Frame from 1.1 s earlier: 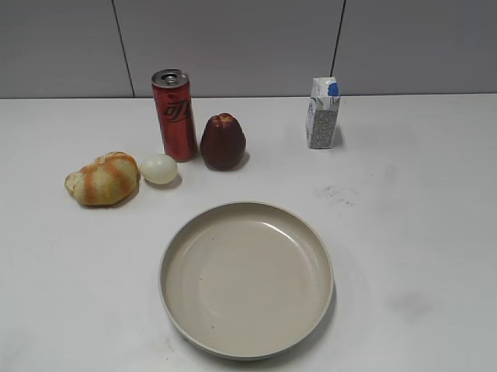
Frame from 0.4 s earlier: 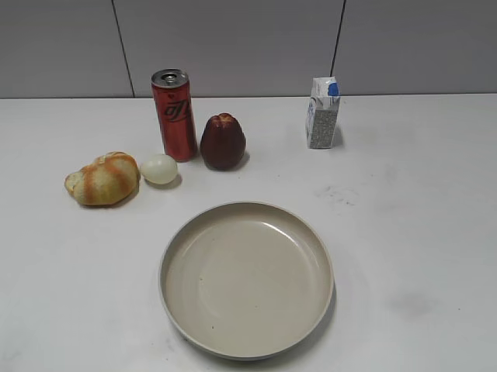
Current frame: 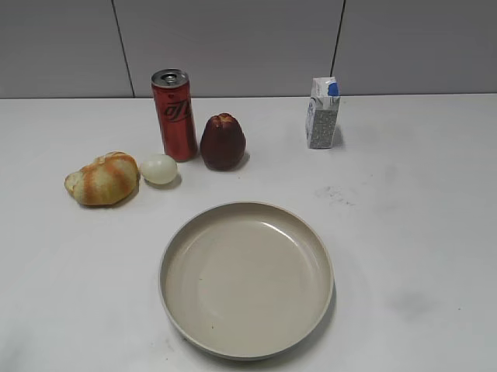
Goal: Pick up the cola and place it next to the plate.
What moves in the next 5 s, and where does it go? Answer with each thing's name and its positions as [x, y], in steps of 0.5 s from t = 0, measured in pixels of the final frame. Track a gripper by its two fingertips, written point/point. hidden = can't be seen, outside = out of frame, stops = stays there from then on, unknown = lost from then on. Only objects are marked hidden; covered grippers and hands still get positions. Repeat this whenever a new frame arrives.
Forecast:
red cola can: [174, 115] [174, 115] [174, 115] [174, 115] [174, 115] [174, 115] [174, 115] [204, 124] [275, 150] [345, 175] [368, 197]
robot's left gripper: outside outside [94, 12]/[139, 21] [145, 54]/[183, 63] [154, 72]/[190, 80] [158, 89]/[193, 97] [172, 89]/[199, 97] [159, 45]/[188, 56] outside [356, 93]/[395, 118] [383, 171]/[417, 201]

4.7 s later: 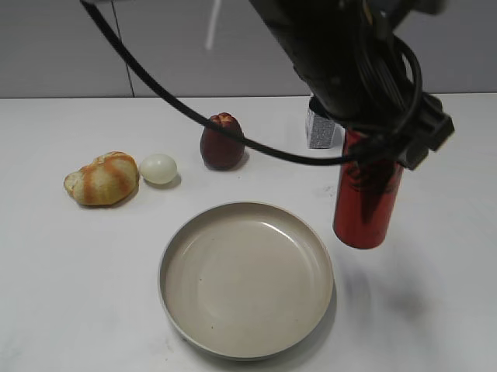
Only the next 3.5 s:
red cola can: [370, 184] [367, 204] [365, 219] stops
robot's left gripper: [381, 145]/[419, 174] [378, 176]/[410, 206] [369, 182]/[406, 220] [328, 65]/[376, 94] [78, 14]/[124, 26] outside outside outside

